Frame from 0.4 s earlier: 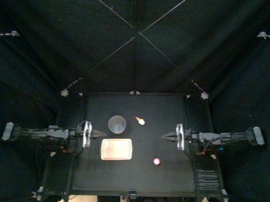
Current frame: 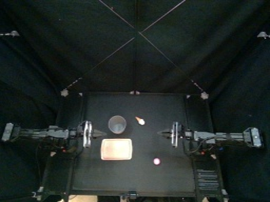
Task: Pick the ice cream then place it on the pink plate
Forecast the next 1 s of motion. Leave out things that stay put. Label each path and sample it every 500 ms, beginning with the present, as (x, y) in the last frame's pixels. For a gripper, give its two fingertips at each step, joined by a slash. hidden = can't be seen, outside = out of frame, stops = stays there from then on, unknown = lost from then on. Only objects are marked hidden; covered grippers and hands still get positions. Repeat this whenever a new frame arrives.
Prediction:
right gripper: (157, 132)/(157, 134) (144, 124)/(142, 128) (143, 118)/(138, 124)

